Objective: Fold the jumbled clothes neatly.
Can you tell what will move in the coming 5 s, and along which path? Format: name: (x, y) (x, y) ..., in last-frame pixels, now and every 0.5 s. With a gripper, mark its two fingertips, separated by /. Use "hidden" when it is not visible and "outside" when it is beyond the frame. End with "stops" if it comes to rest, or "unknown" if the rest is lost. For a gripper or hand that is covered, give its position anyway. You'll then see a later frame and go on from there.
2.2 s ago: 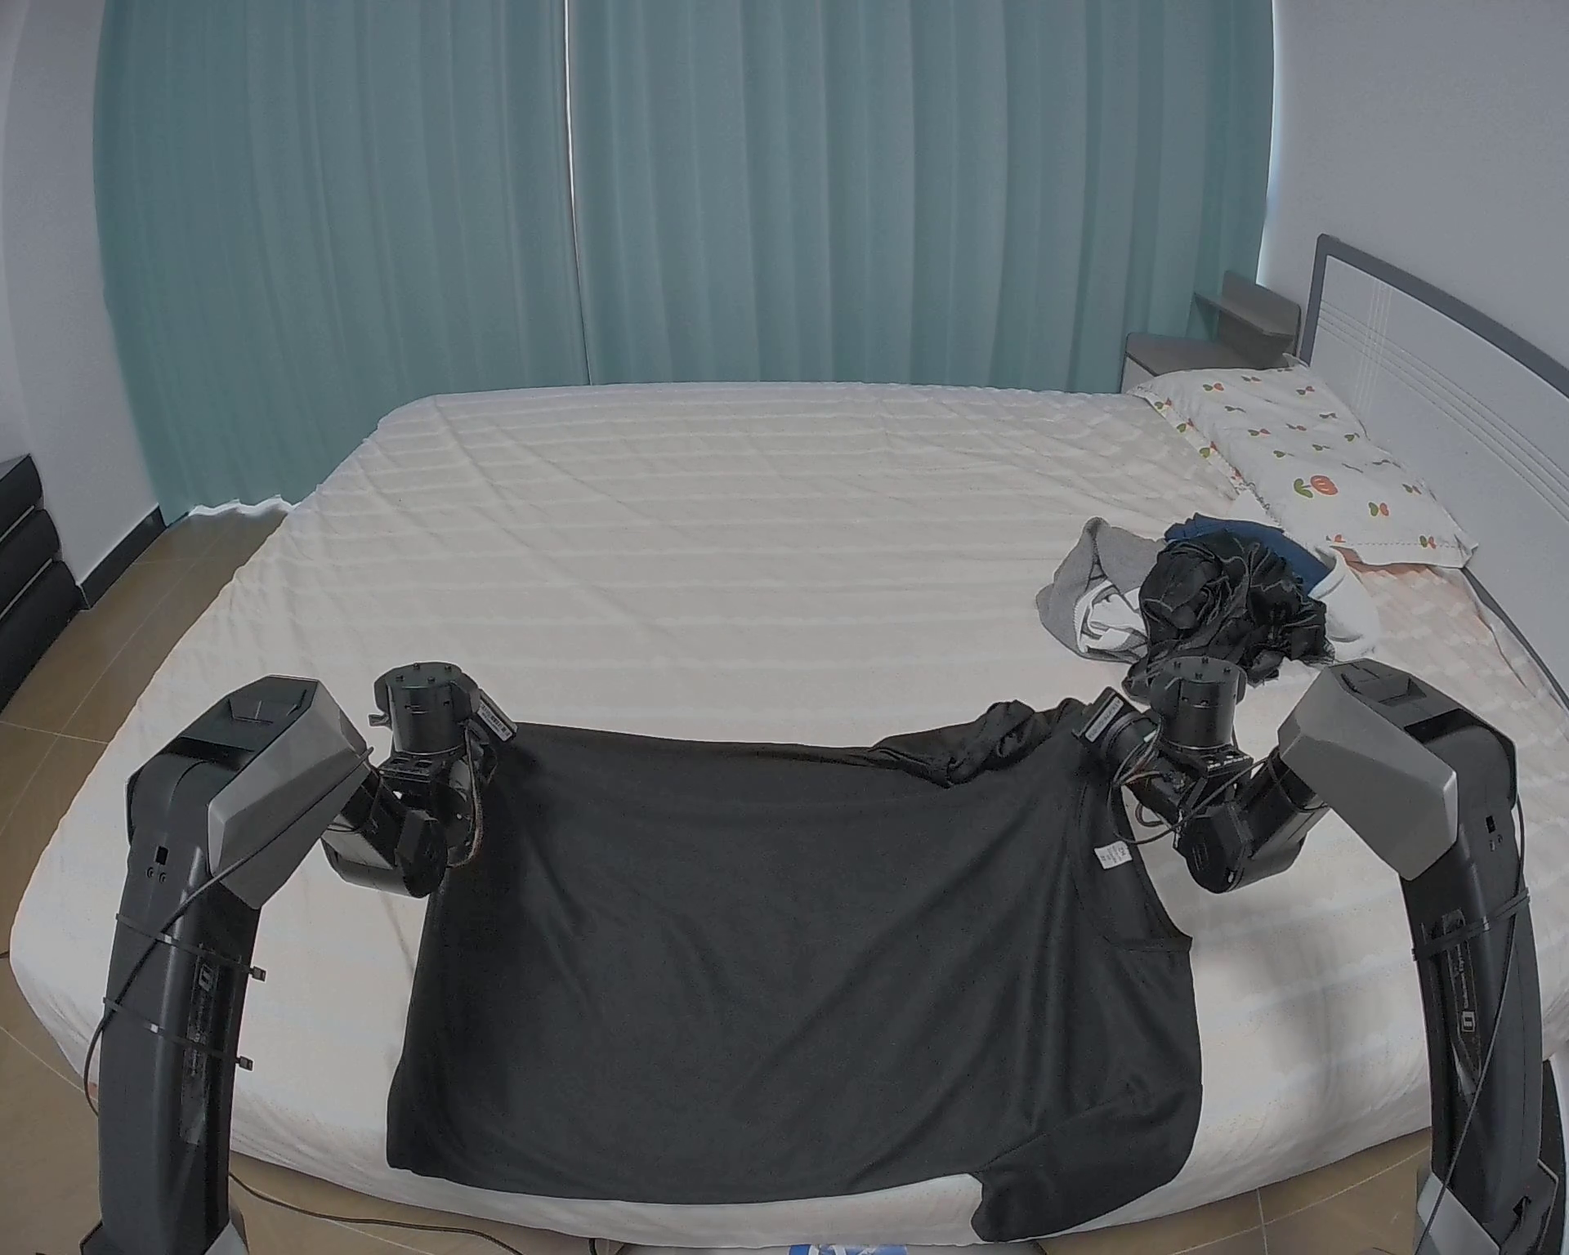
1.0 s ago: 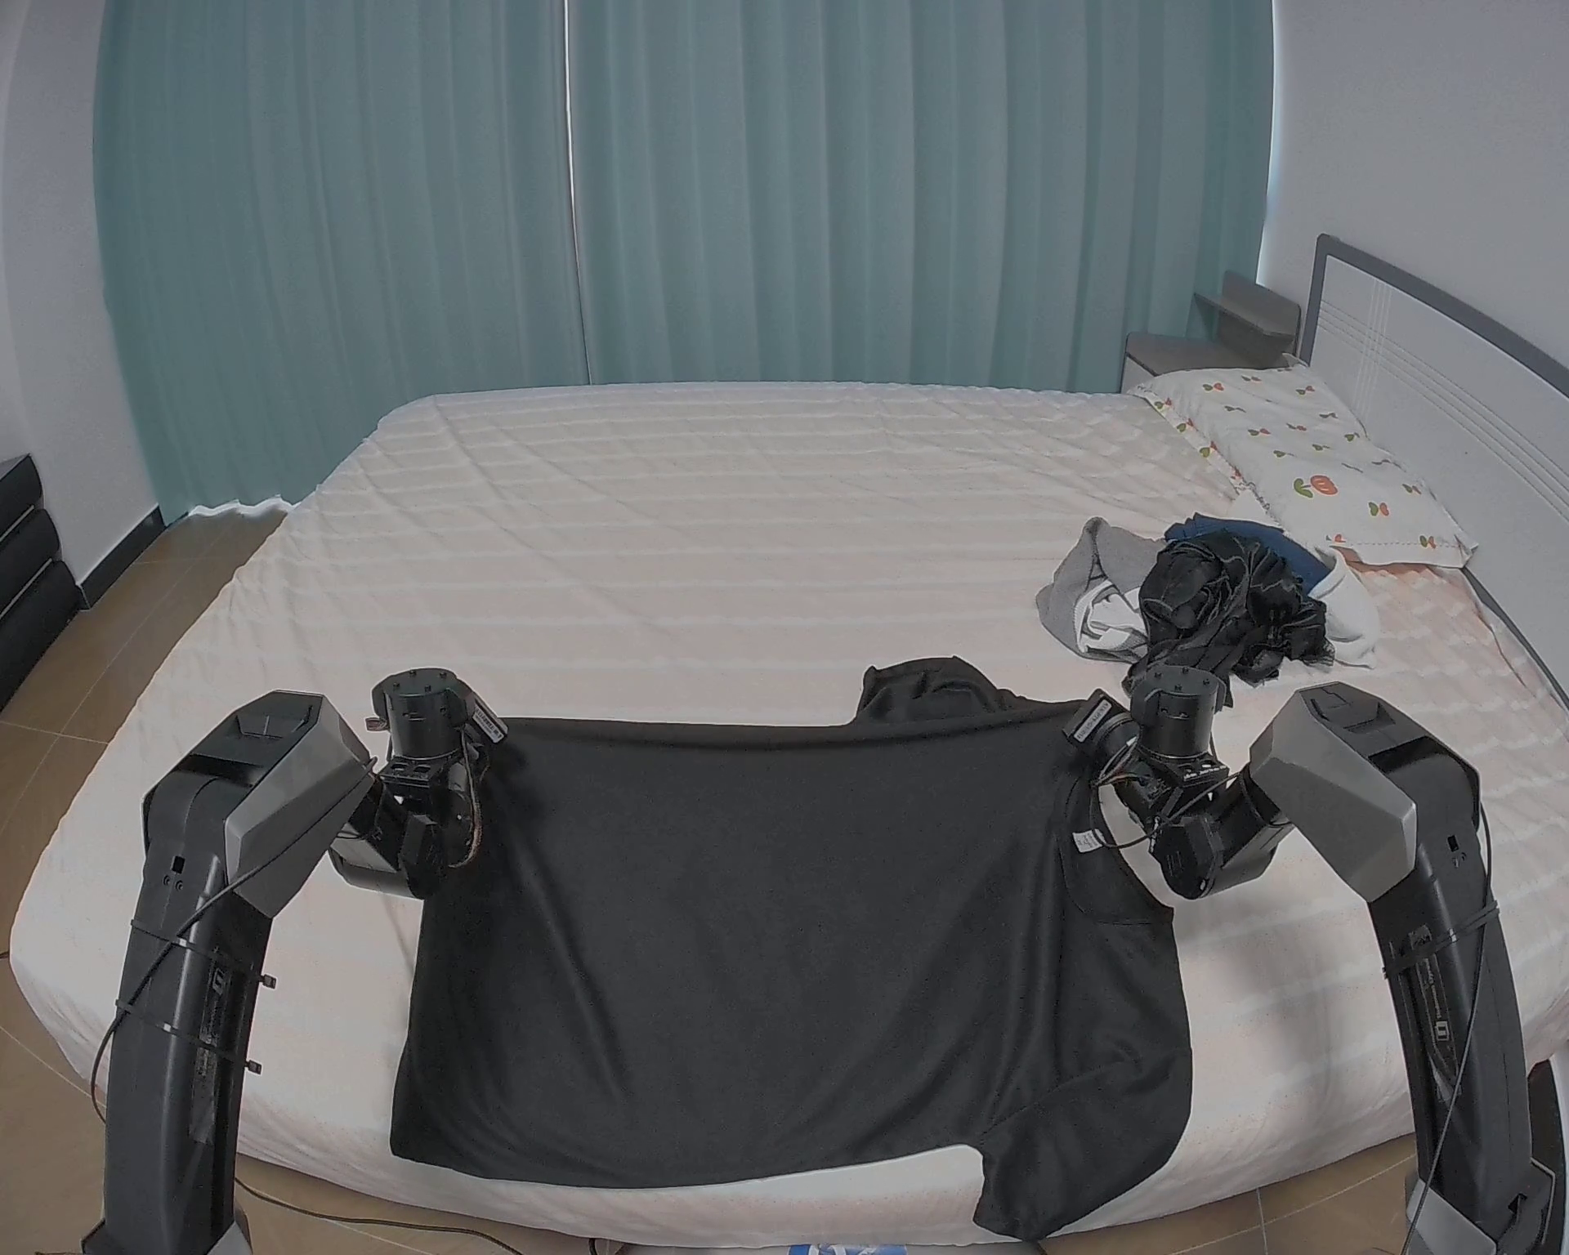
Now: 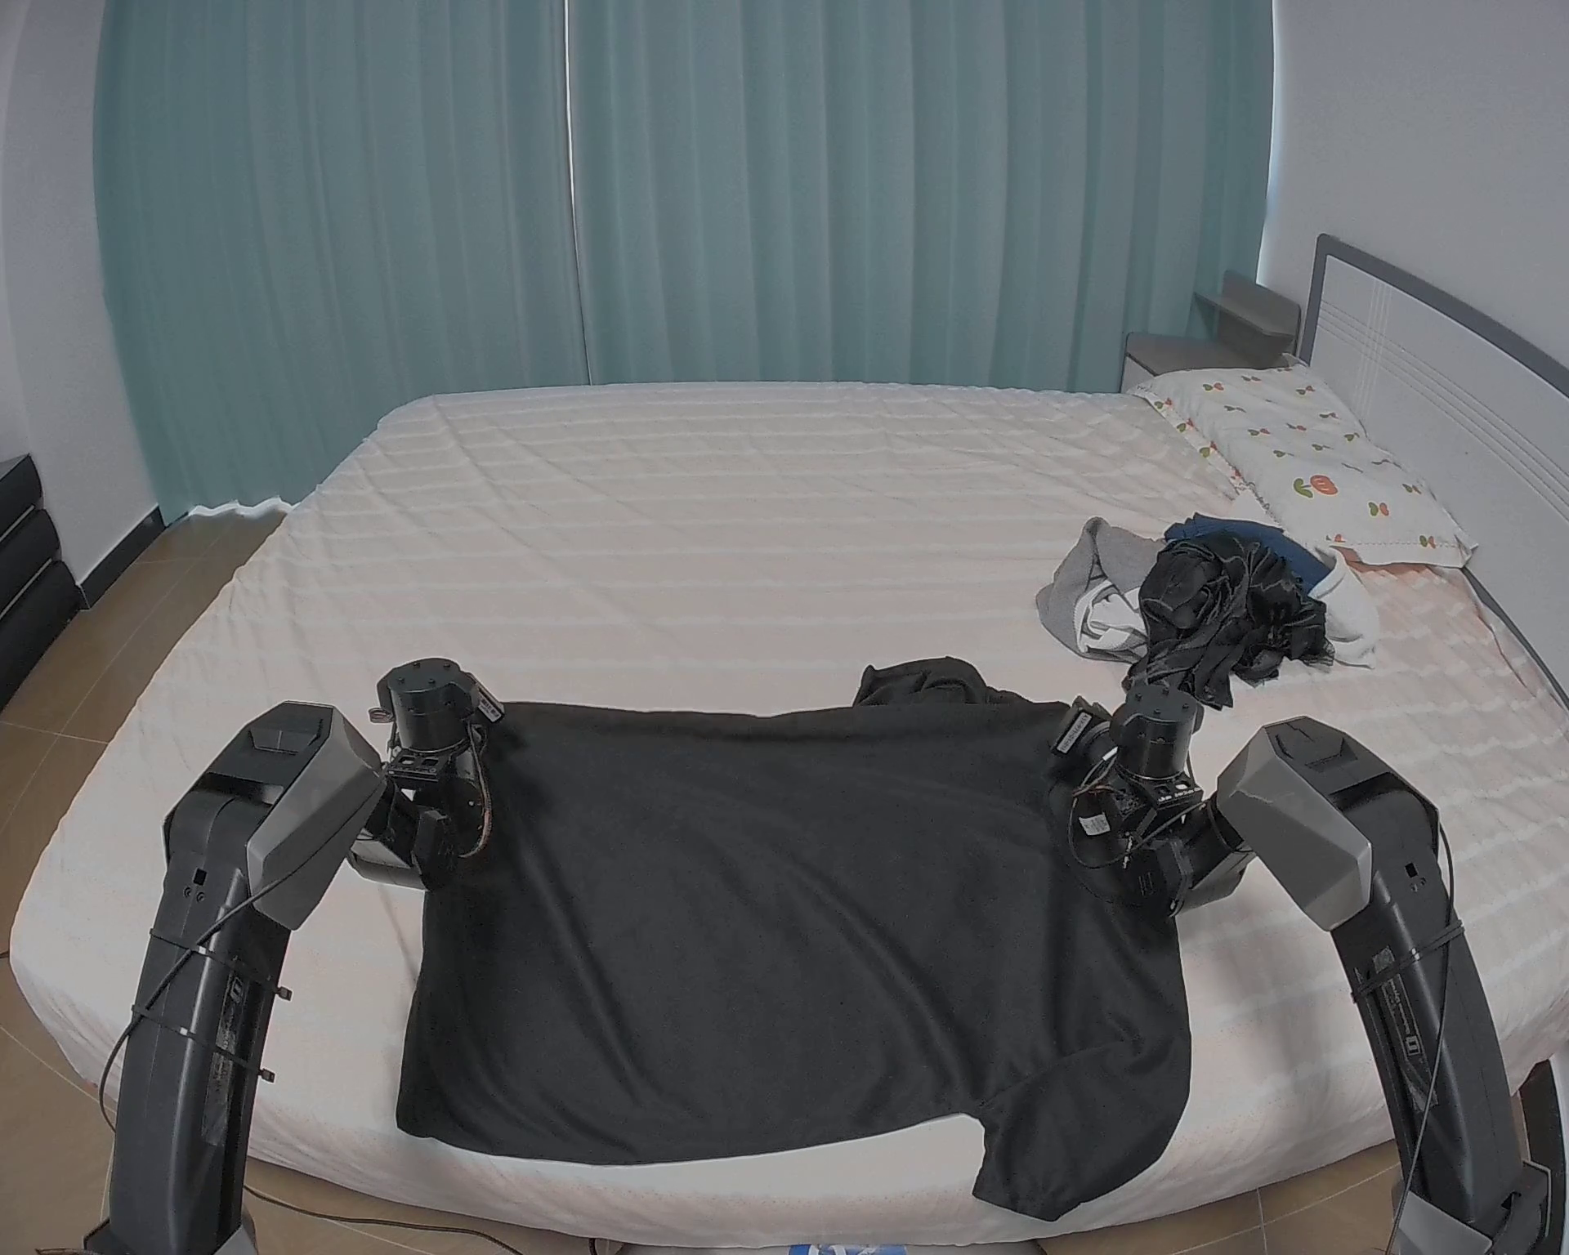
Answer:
black T-shirt: (799, 929) (799, 930) (799, 931) (799, 931) (799, 931) (799, 924) (805, 898) (807, 879) (807, 866) stops
robot's left gripper: (436, 695)/(447, 686) (398, 716)/(463, 657) (377, 682)/(454, 623) (422, 629)/(523, 582) (396, 829)/(498, 783) (392, 951)/(485, 899) (407, 1036)/(506, 1006) (419, 1073)/(526, 1064) (416, 1071)/(522, 1059) (434, 1047)/(530, 1013) (459, 1039)/(466, 1037)
robot's right gripper: (1086, 693)/(1106, 703) (1088, 661)/(1161, 697) (1121, 712)/(1195, 751) (1155, 777)/(1215, 843) (1151, 824)/(1207, 892) (1154, 881)/(1210, 948) (1146, 900)/(1203, 965) (1141, 906)/(1199, 970) stops

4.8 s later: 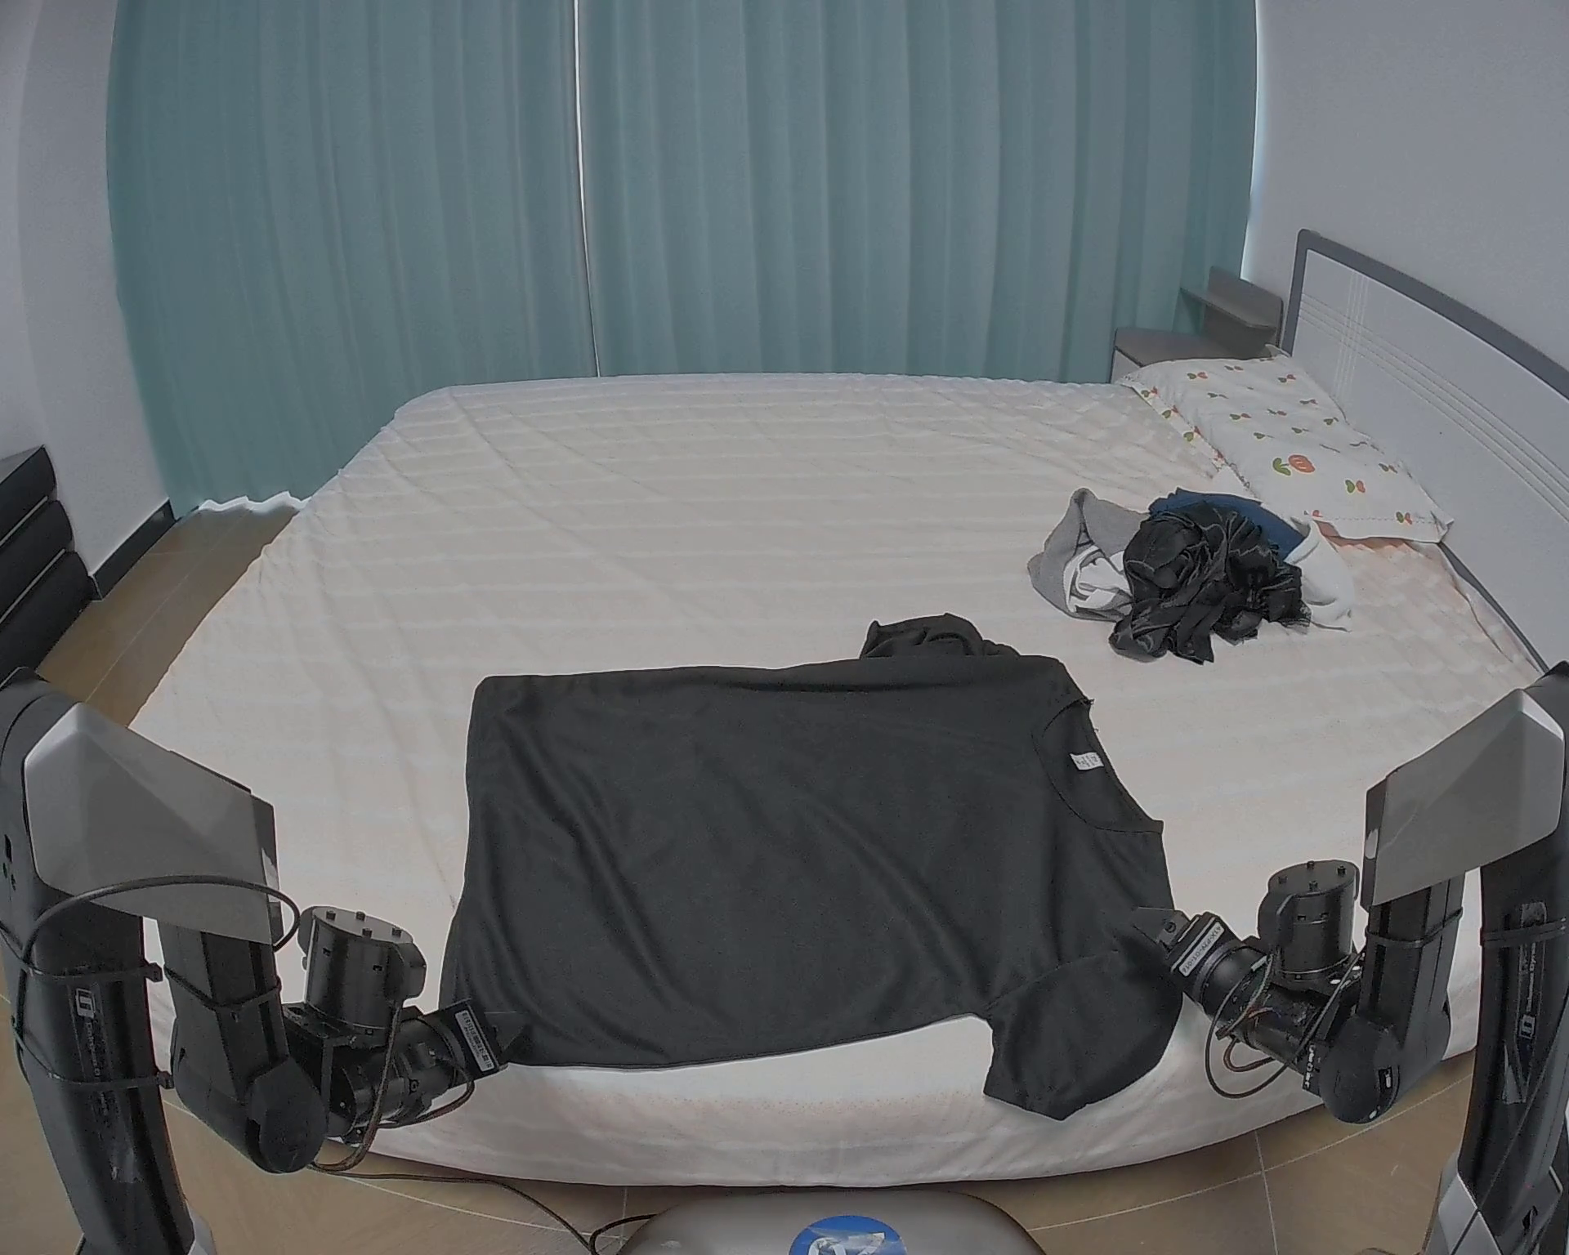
black T-shirt: (807, 858) (799, 855) (792, 855) (792, 851) (792, 845) (792, 844) (792, 844) (791, 857) (788, 879) stops
robot's left gripper: (454, 1042)/(510, 1022) (426, 1047)/(432, 1046) (408, 1040)/(414, 1039) (408, 1026)/(415, 1025) (413, 1009)/(419, 1008) (413, 1008)/(419, 1006) (412, 1008)/(418, 1006) (398, 1010)/(404, 1009) (364, 1052)/(371, 1052) (343, 1068)/(432, 1067) (342, 1005)/(451, 992)
robot's right gripper: (1141, 909)/(1200, 973) (1141, 928)/(1205, 986) (1106, 966)/(1172, 1018) (1131, 925)/(1134, 928) (1111, 865)/(1128, 880) (1115, 876)/(1177, 935) (1091, 944)/(1118, 962) (1143, 1020)/(1147, 1021) (1140, 1079)/(1144, 1080) (1115, 1067)/(1169, 1076) (1125, 1005)/(1203, 1027)

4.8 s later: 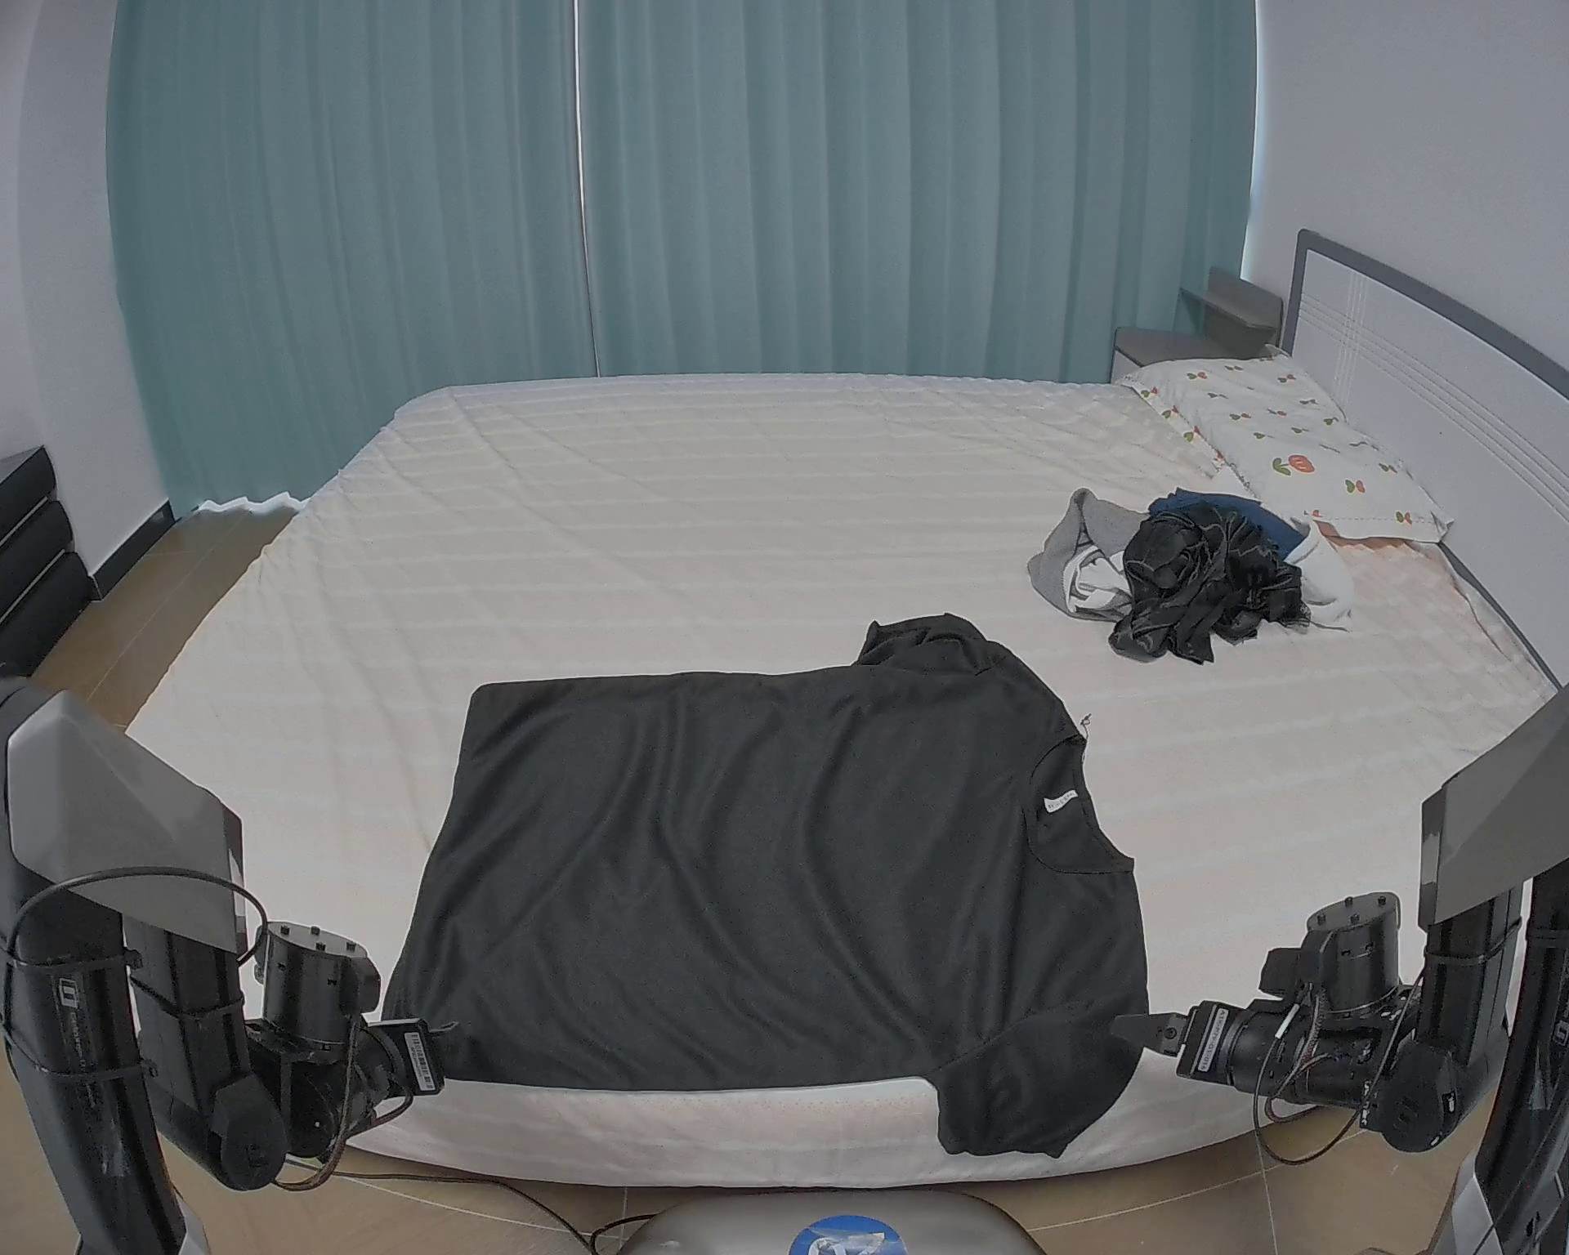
black T-shirt: (784, 885) (784, 885) (833, 885) (845, 909) (856, 934) stops
robot's left gripper: (344, 1031)/(453, 1024) (344, 987)/(450, 969) (344, 984)/(450, 965) (361, 963)/(463, 931) (394, 906)/(496, 869) (428, 770)/(522, 722) (486, 729)/(567, 684) (503, 753)/(579, 709) (535, 730)/(539, 727) (512, 713)/(516, 710) (498, 725)/(507, 718)
robot's right gripper: (1122, 1013)/(1202, 1035) (1127, 998)/(1205, 1022) (1125, 997)/(1203, 1021) (1124, 997)/(1202, 1021) (1122, 1001)/(1200, 1024) (1122, 1000)/(1199, 1027) (1118, 1003)/(1195, 1030) (1108, 1025)/(1186, 1050) (1101, 1037)/(1180, 1060) stops

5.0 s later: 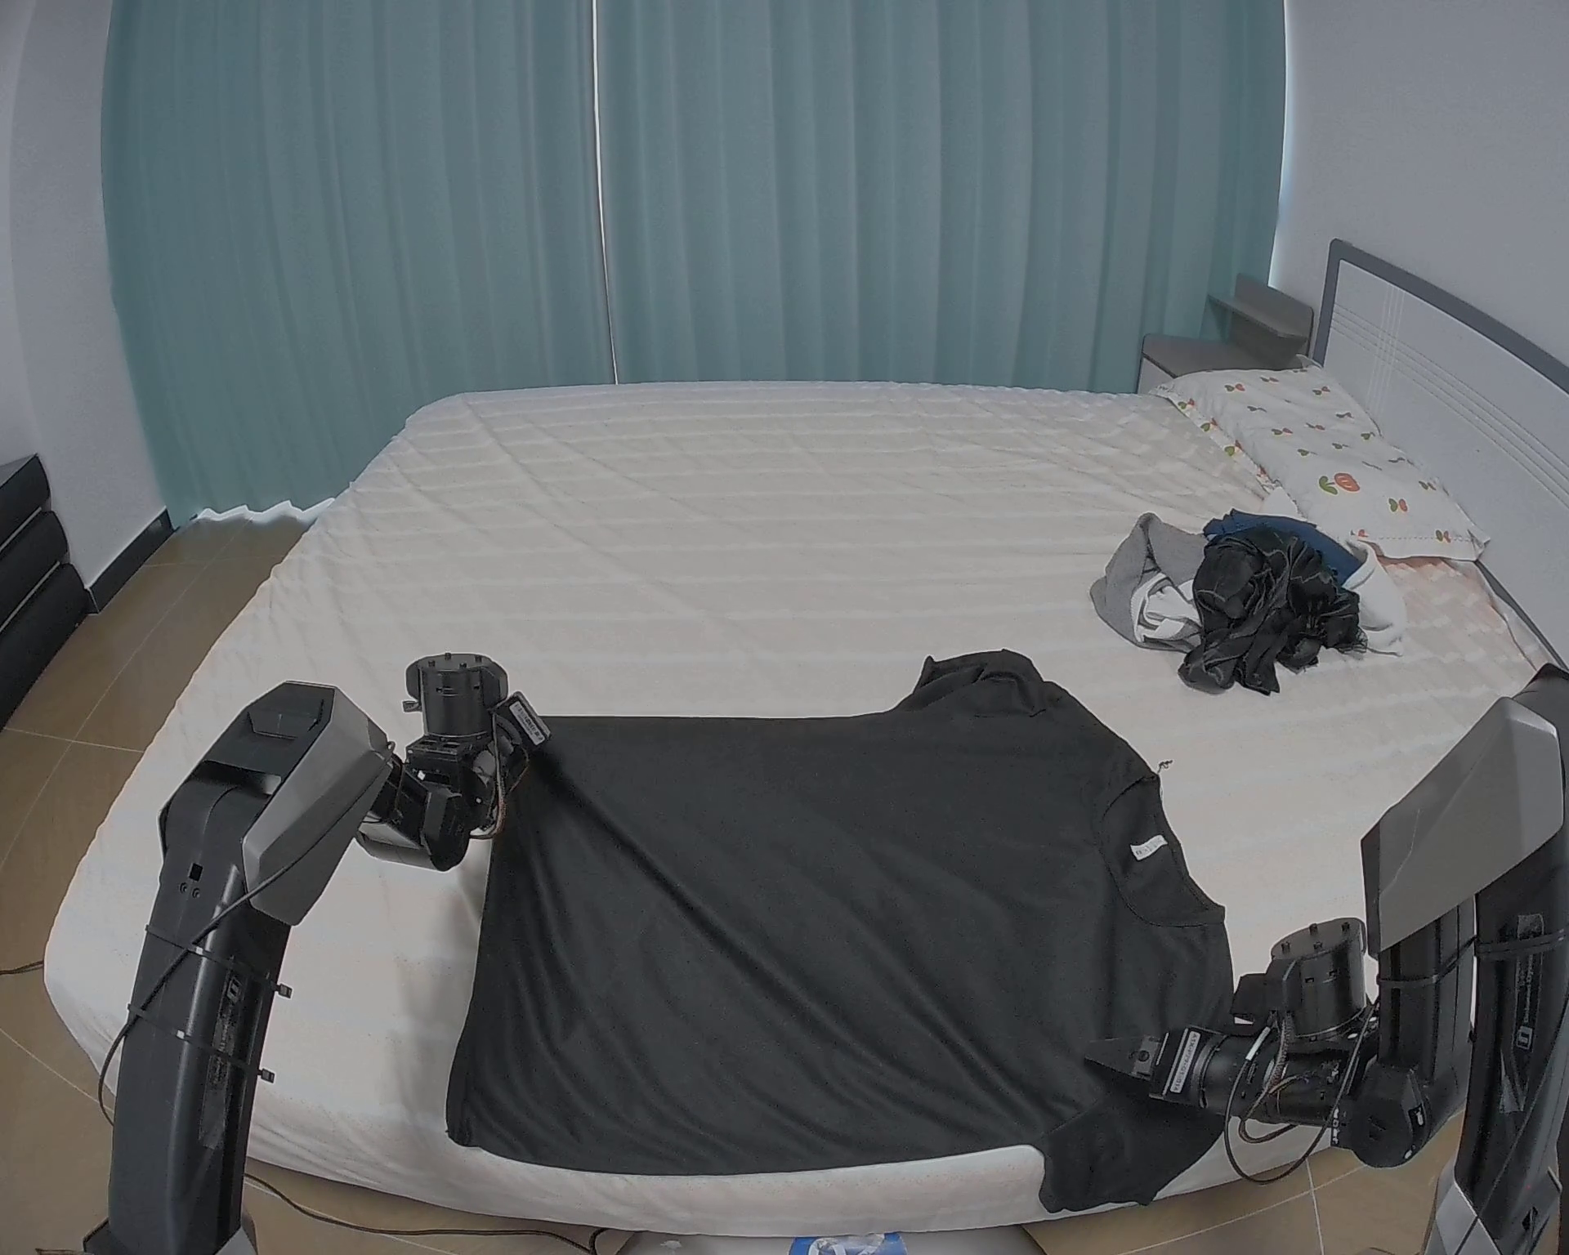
black T-shirt: (848, 931) (848, 934) (848, 934) (849, 912) (850, 889) stops
robot's left gripper: (498, 725)/(507, 718) (458, 734)/(535, 682) (426, 783)/(520, 740) (419, 919)/(521, 880) (437, 1028)/(540, 1012) (446, 1044)/(534, 1025) (448, 1040)/(537, 1029) (459, 1055)/(548, 1046) (471, 1057)/(560, 1048) (497, 1055)/(504, 1055) (478, 1057)/(484, 1056)
robot's right gripper: (1095, 1045)/(1176, 1066) (1096, 1040)/(1176, 1062) (1098, 1036)/(1178, 1058) (1106, 1018)/(1187, 1041) (1118, 989)/(1196, 1015) (1121, 979)/(1195, 1013) (1117, 987)/(1192, 1021) (1114, 993)/(1190, 1026) (1112, 998)/(1188, 1030) (1112, 999)/(1188, 1032) (1125, 991)/(1199, 1025)

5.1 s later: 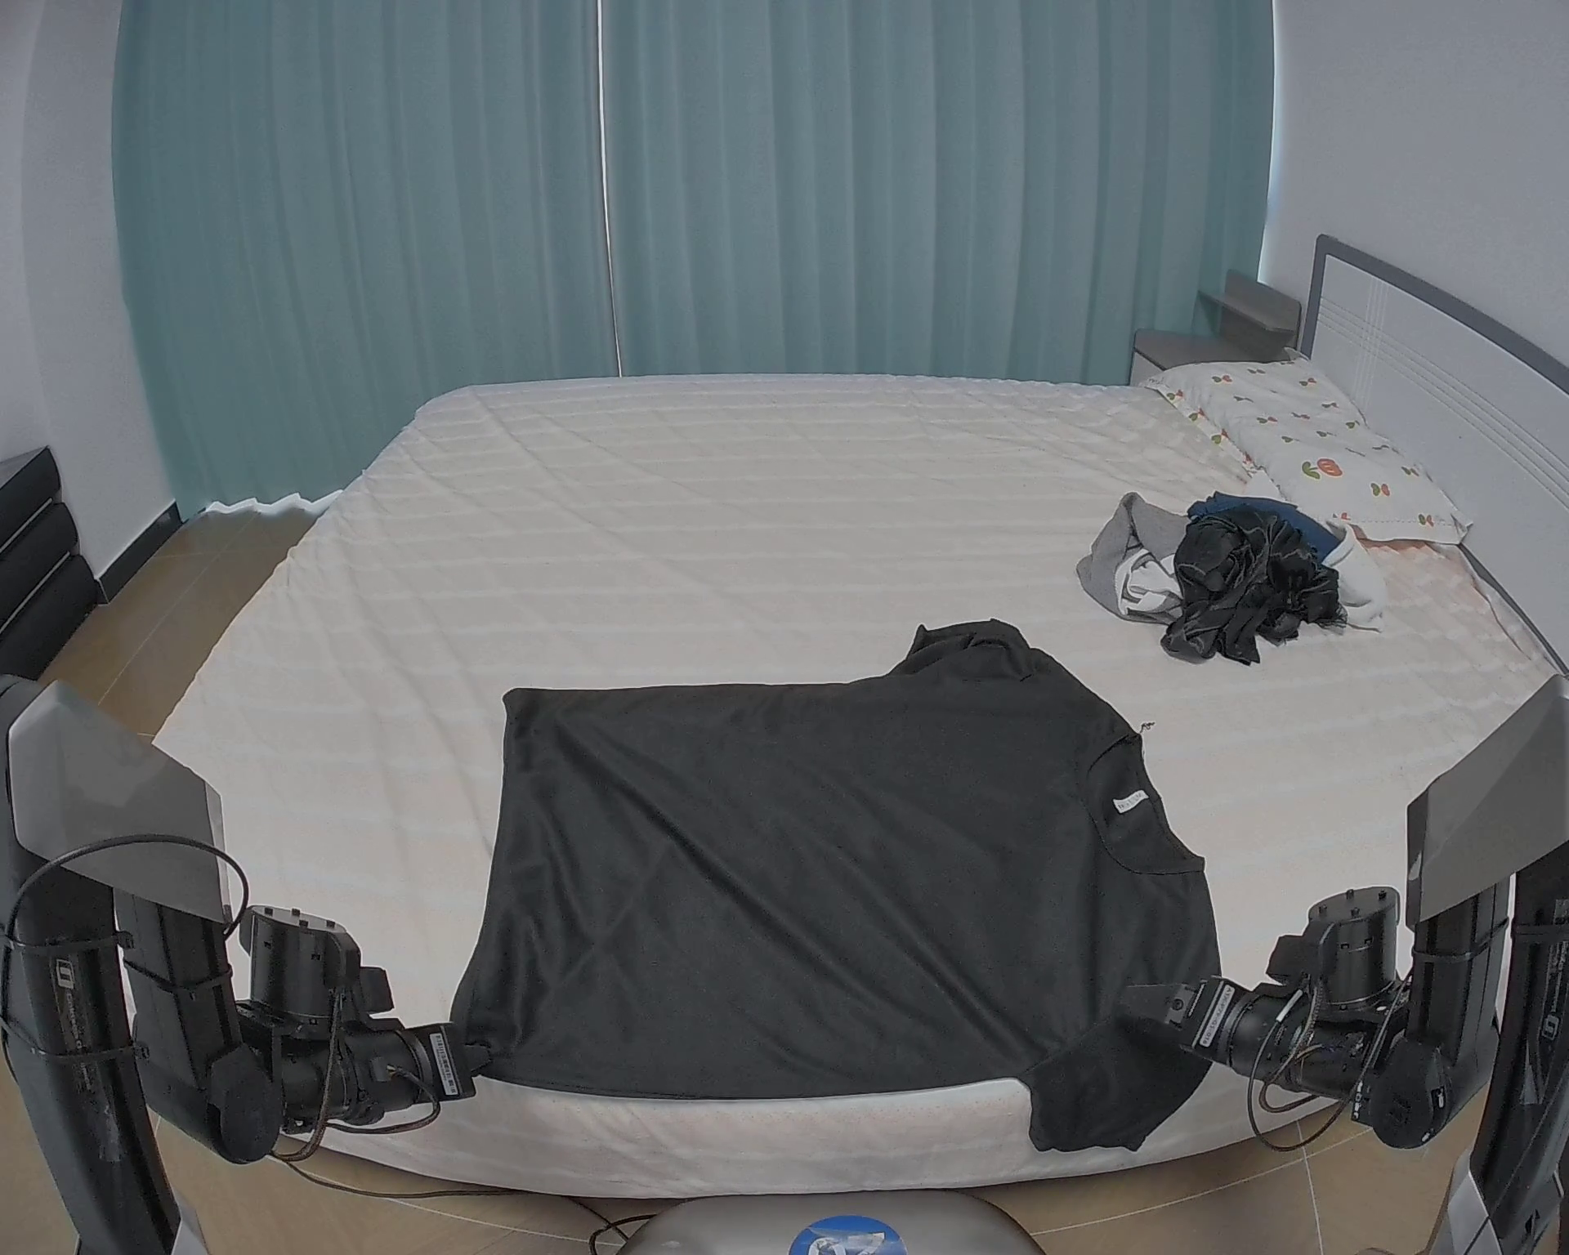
robot's left gripper: (478, 1051)/(483, 1050) (477, 1020)/(482, 1018) (476, 1017)/(481, 1016) (475, 1015)/(481, 1014) (467, 1002)/(473, 1000) stops
robot's right gripper: (1136, 984)/(1210, 1019) (1179, 958)/(1247, 997) (1164, 970)/(1231, 1004) (1192, 993)/(1203, 998) (1215, 963)/(1219, 965) (1192, 909)/(1204, 916) (1191, 915)/(1249, 956) (1158, 970)/(1219, 994) (1137, 972)/(1200, 992) (1197, 986)/(1200, 987) (1220, 979)/(1224, 981)

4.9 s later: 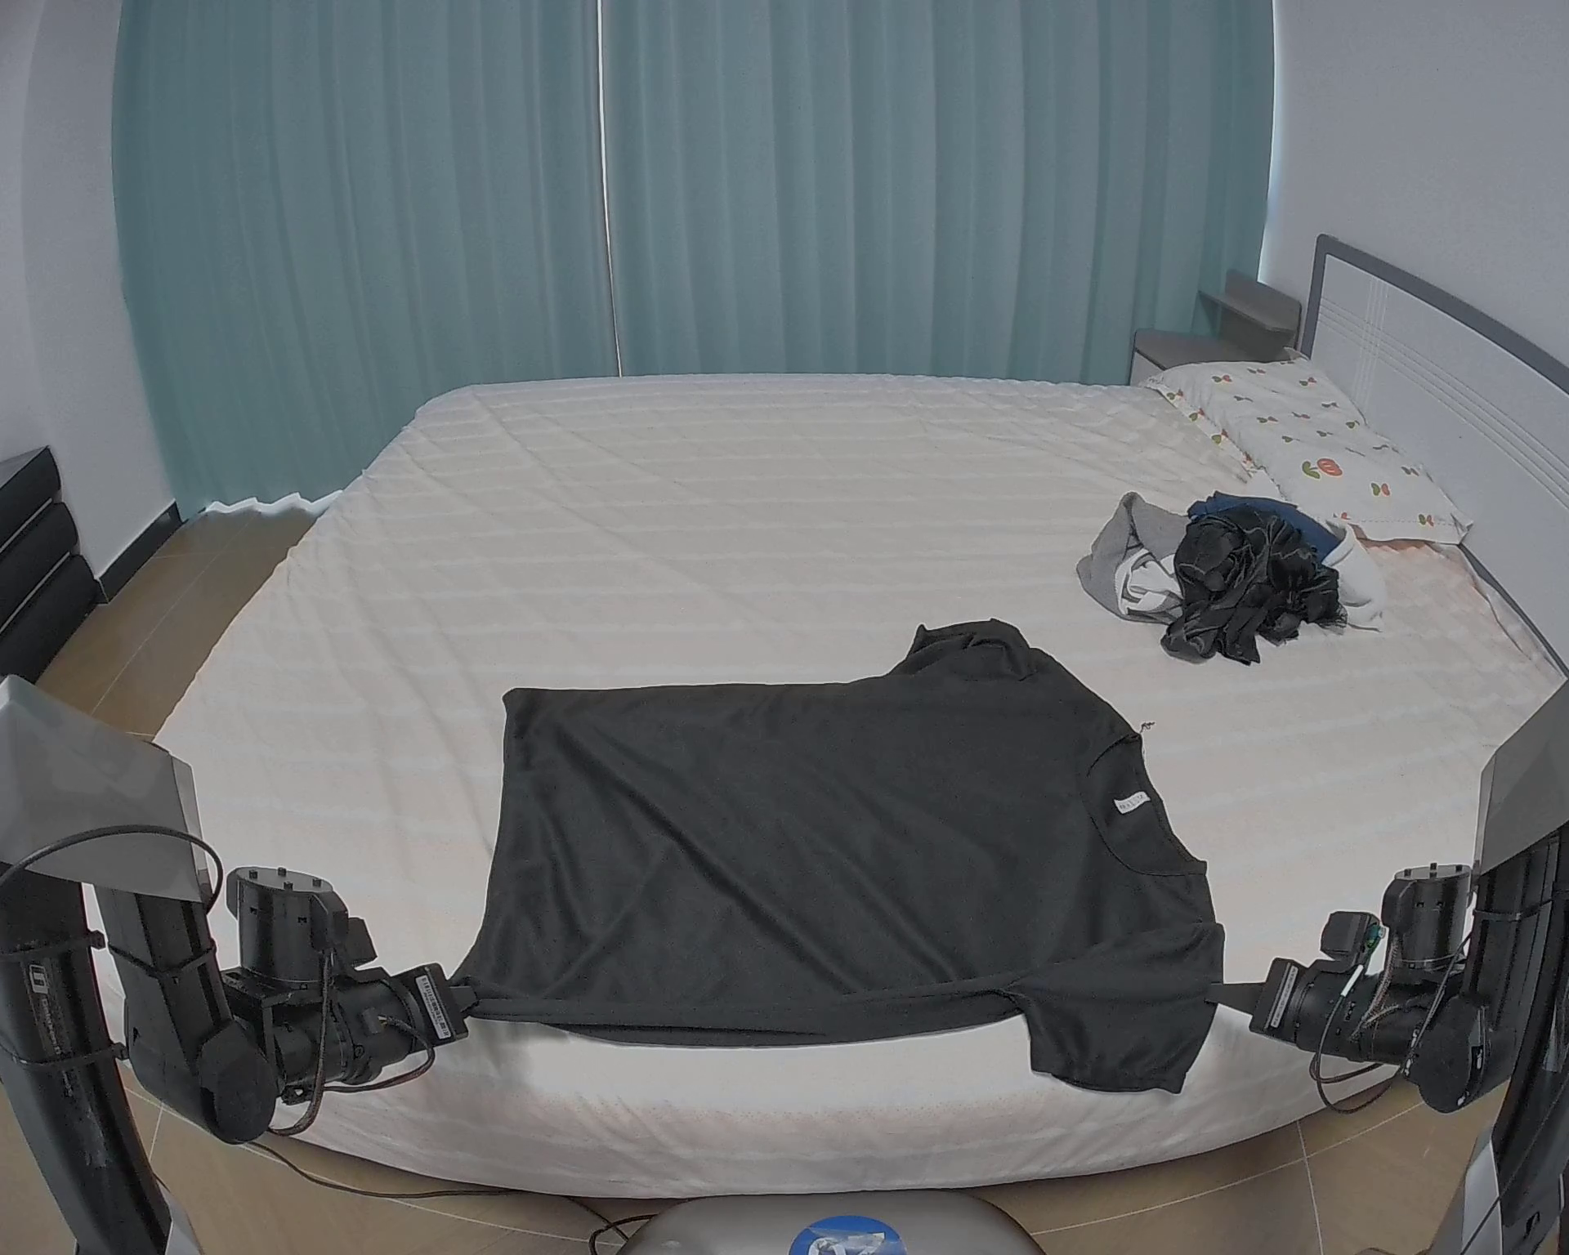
black T-shirt: (851, 860) (849, 864) (846, 886) (844, 912) (841, 939) (839, 934) (837, 922) (834, 909) (830, 895) stops
robot's left gripper: (462, 993)/(468, 992) (442, 997)/(448, 996) (424, 1041)/(431, 1041) (427, 1090)/(434, 1091) (425, 1150)/(432, 1153) (424, 1129)/(431, 1131) (439, 1051)/(445, 1051) (454, 981)/(461, 978) (427, 959)/(433, 957) (410, 975)/(416, 973) (422, 940)/(427, 937)
robot's right gripper: (1216, 984)/(1219, 985) (1227, 1005)/(1230, 1006) (1239, 1036)/(1242, 1036) (1243, 1074)/(1247, 1073) (1257, 1110)/(1261, 1108) (1265, 1109)/(1269, 1108) (1264, 1029)/(1268, 1028) (1254, 927)/(1257, 928) (1247, 886)/(1251, 888) (1269, 889)/(1272, 891) (1245, 863)/(1249, 865)

